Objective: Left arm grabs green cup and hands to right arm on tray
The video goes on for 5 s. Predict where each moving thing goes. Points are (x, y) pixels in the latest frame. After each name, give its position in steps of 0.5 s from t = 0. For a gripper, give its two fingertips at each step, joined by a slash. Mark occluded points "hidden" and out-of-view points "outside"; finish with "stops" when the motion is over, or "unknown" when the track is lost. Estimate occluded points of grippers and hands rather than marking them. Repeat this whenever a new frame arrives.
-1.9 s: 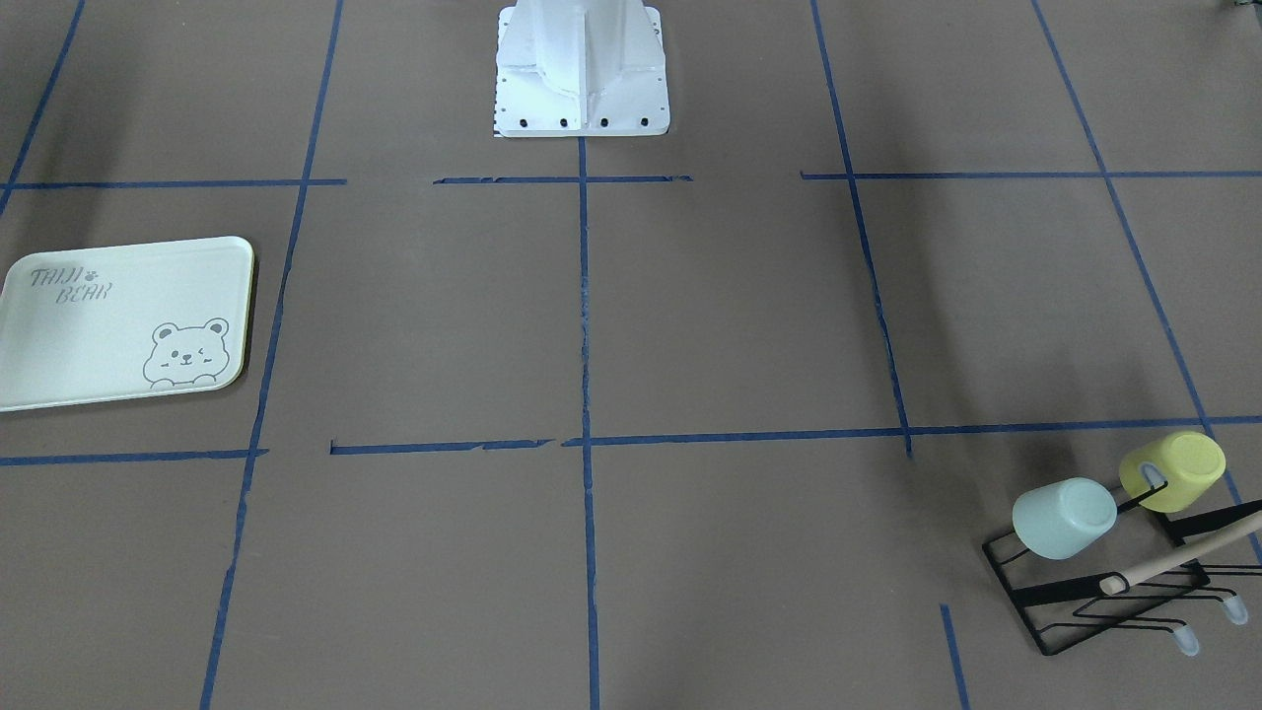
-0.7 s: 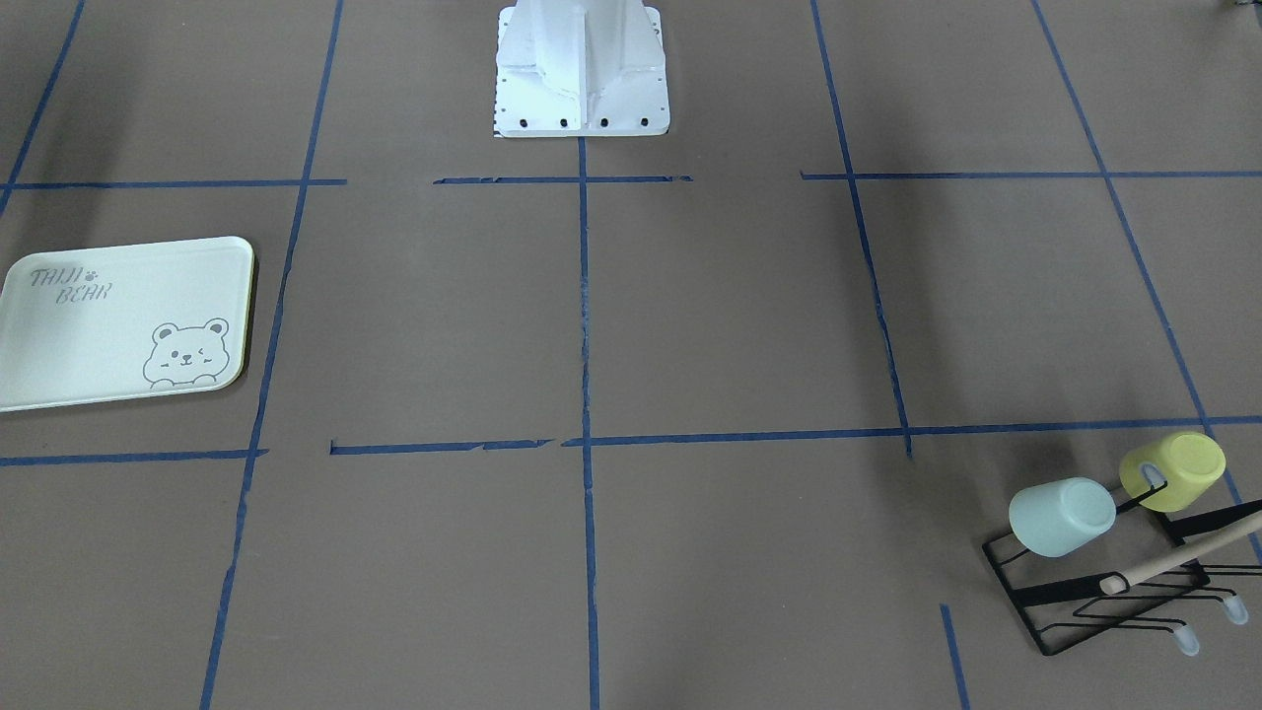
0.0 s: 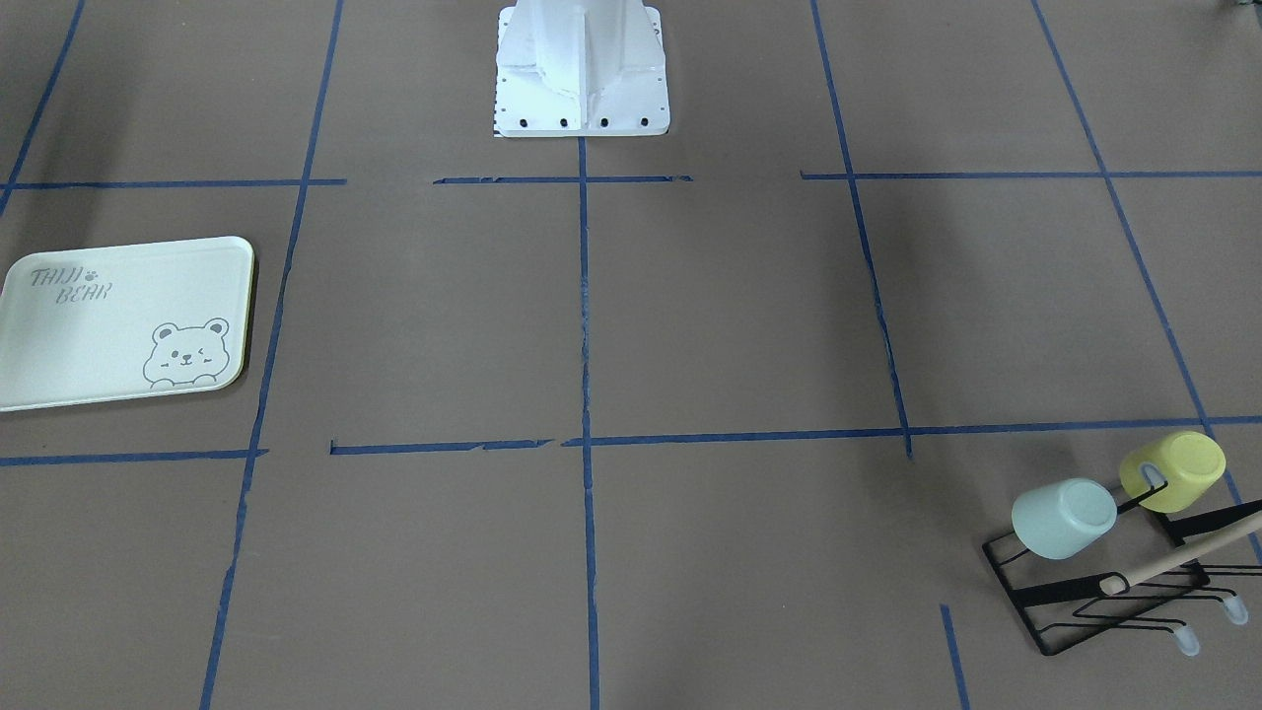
robot's left gripper: outside outside outside/(1182, 399) (1174, 435)/(1096, 448) (1138, 462)/(1059, 481) (1130, 476)/(1053, 498) (1121, 485)/(1045, 509) (1115, 495)/(1040, 519) (1107, 508)/(1032, 531) stops

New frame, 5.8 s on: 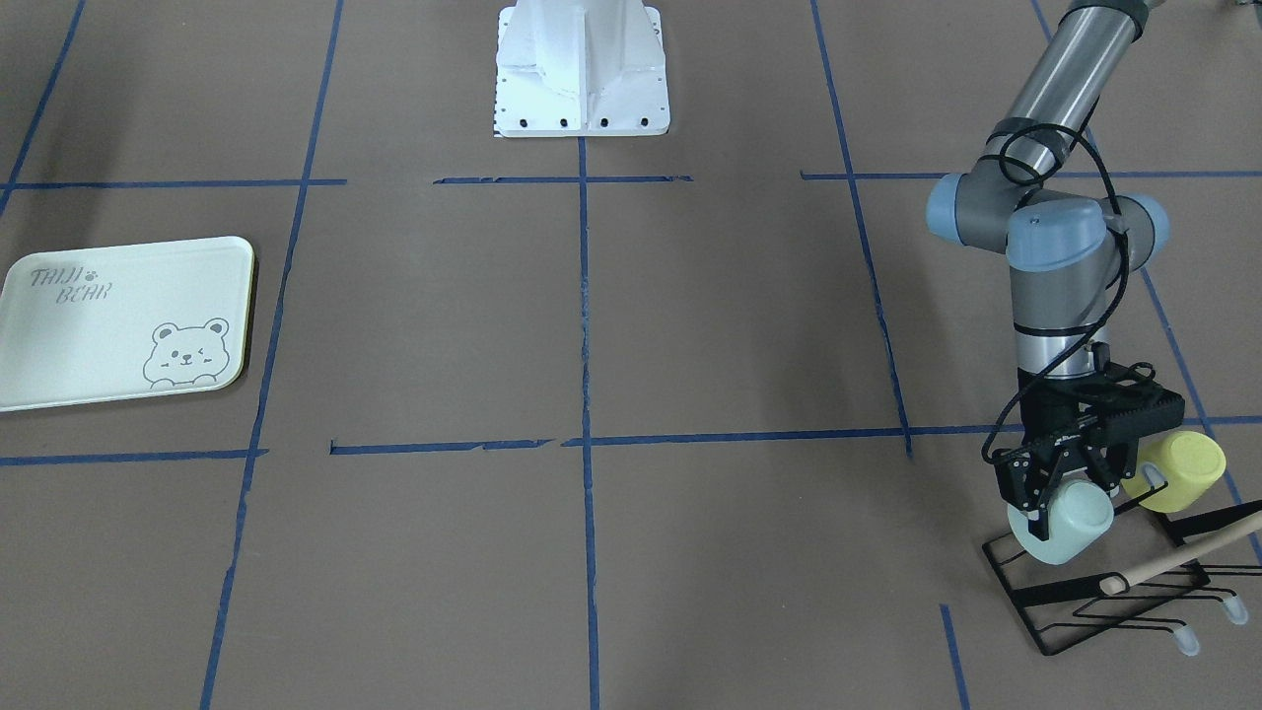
pale green cup: (1061, 521) (1078, 510) (1095, 499) (1108, 487) (1092, 466) (1024, 433) (869, 378) (753, 327) (709, 280) (664, 234) (636, 207)
robot's left gripper: (1098, 519)/(1043, 535) (1107, 522)/(1048, 535) (1136, 511)/(1074, 523) (1158, 488)/(1092, 498) (1162, 461)/(1095, 471) (1064, 443)/(1016, 456) (868, 396)/(828, 400) (764, 333)/(737, 328) (680, 268)/(660, 252) (653, 243)/(638, 222) (645, 235)/(633, 214)
robot's right gripper: outside outside outside outside outside outside outside (112, 261)/(66, 289) (227, 210)/(199, 251) (333, 157)/(316, 211) (421, 103)/(417, 165)

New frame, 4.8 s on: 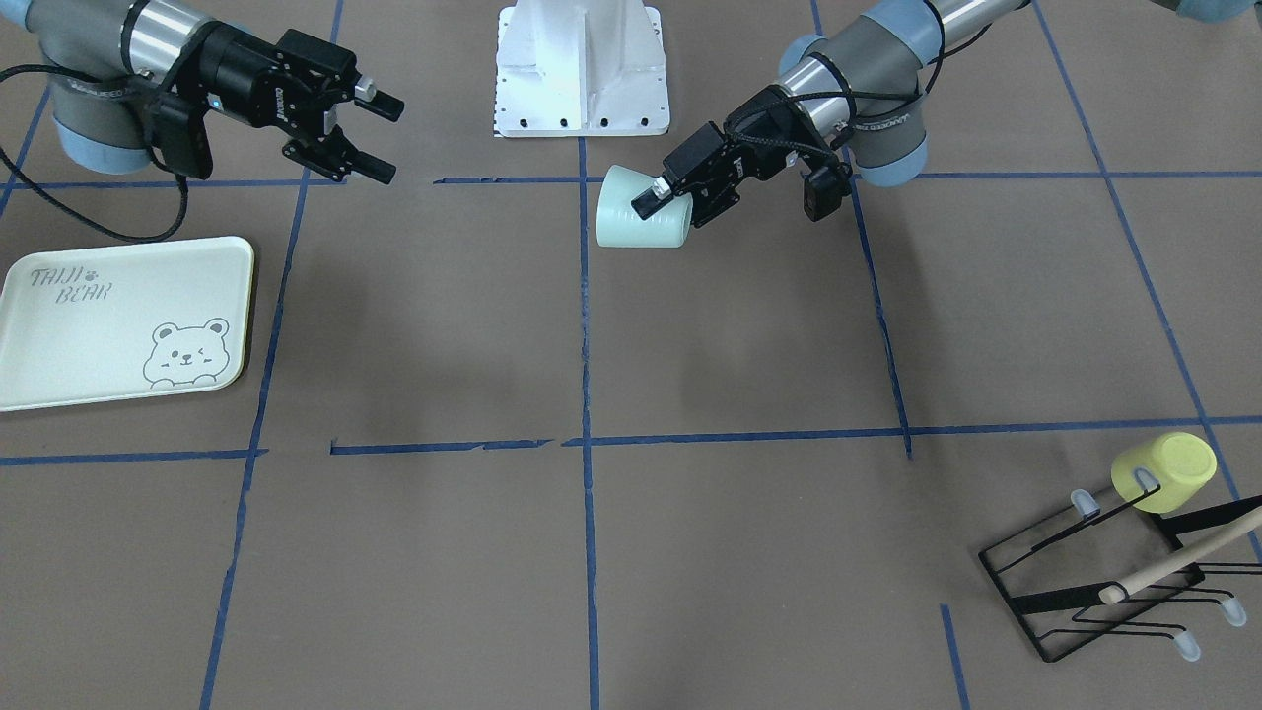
pale green cup: (641, 209) (630, 206) (619, 202) (609, 193) (604, 190) (599, 189) (594, 186) (588, 184) stops
robot's left gripper: (649, 236)/(636, 214) (635, 238)/(626, 219) (623, 231)/(616, 215) (613, 218)/(607, 200) (608, 217)/(600, 201) (602, 214)/(594, 198) (589, 205)/(580, 189) stops
robot's right gripper: (392, 123)/(384, 183) (467, 95)/(465, 156) (533, 115)/(530, 172) (552, 147)/(546, 199) (556, 149)/(549, 201) (562, 145)/(555, 199) (567, 148)/(559, 200) (571, 150)/(562, 200) (580, 157)/(572, 194) (585, 156)/(578, 186) (584, 152)/(576, 181)

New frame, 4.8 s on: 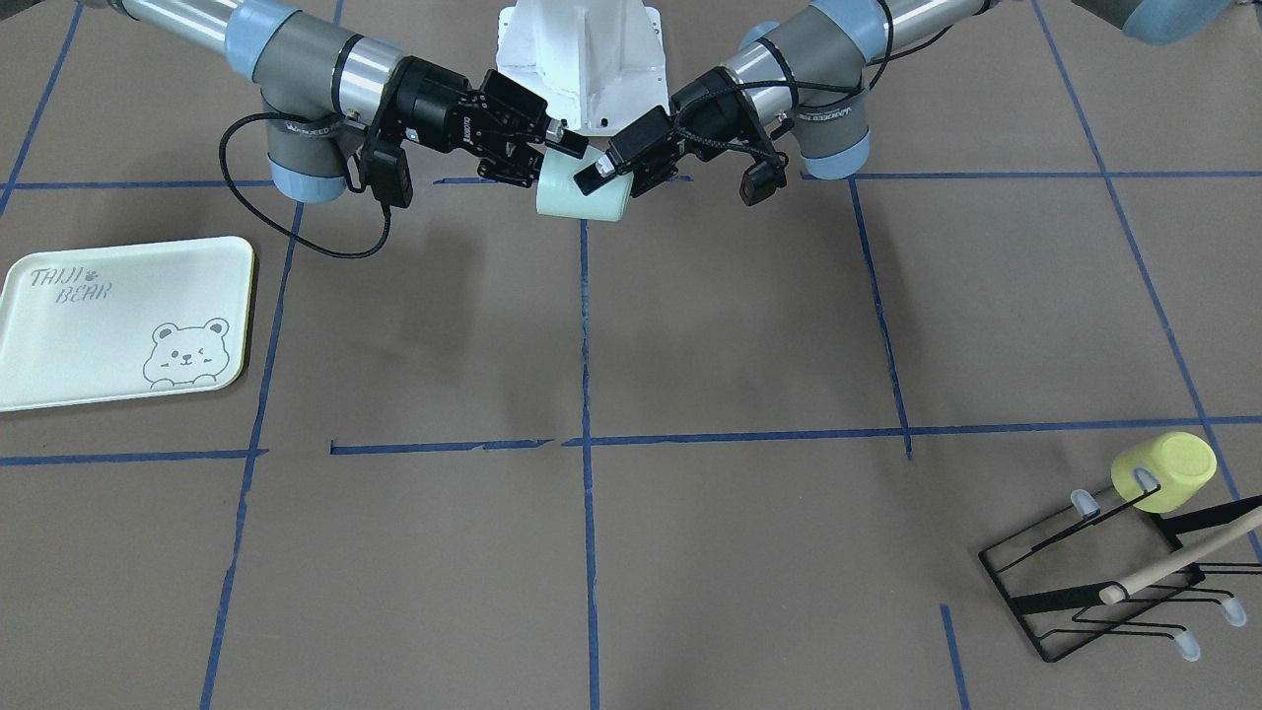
pale green cup: (584, 181) (584, 181) (584, 181) (584, 181) (584, 179) (584, 178) (516, 215) (432, 262) (304, 277) (137, 260) (77, 250)
robot's left gripper: (587, 204)/(578, 188) (587, 205)/(578, 188) (588, 205)/(579, 189) (594, 206)/(582, 184) (600, 212)/(587, 189) (625, 252)/(613, 234) (691, 327)/(678, 317) (820, 379)/(782, 384) (1034, 373)/(984, 370) (1210, 350)/(1140, 338) outside
robot's right gripper: (584, 154)/(577, 183) (584, 152)/(577, 179) (586, 157)/(583, 169) (587, 156)/(586, 163) (588, 154)/(587, 156) (585, 153)/(585, 155) (562, 194)/(561, 195) (472, 274)/(470, 275) (341, 255)/(338, 255) (168, 247)/(164, 248) (29, 244)/(25, 244)

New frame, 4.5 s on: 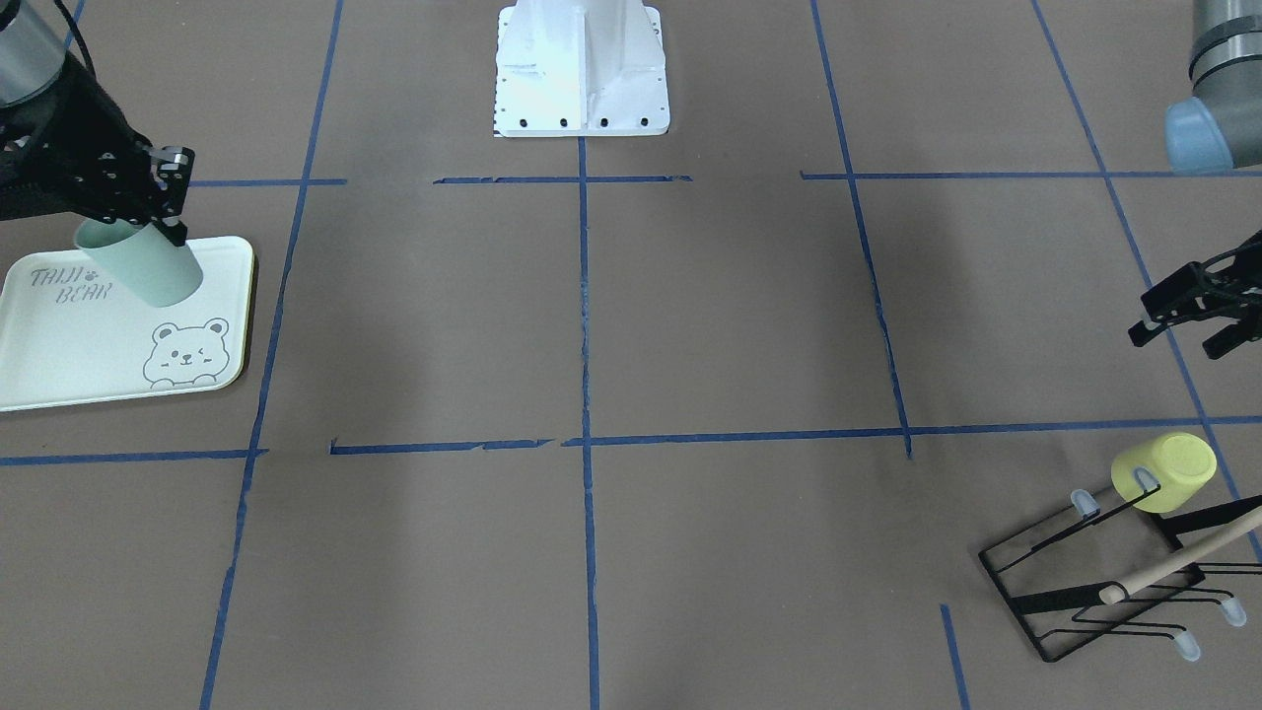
pale green cup: (140, 260) (79, 250) (19, 240) (28, 254) (69, 278) (99, 298) (110, 308) stops
robot's left gripper: (1202, 352)/(1133, 340) outside outside outside outside outside outside outside outside outside outside
robot's right gripper: (175, 247)/(171, 247) (34, 245)/(29, 245) outside (9, 236)/(6, 237) (69, 267)/(66, 267) (115, 297)/(110, 298) (139, 300)/(92, 310) (53, 271)/outside outside outside outside

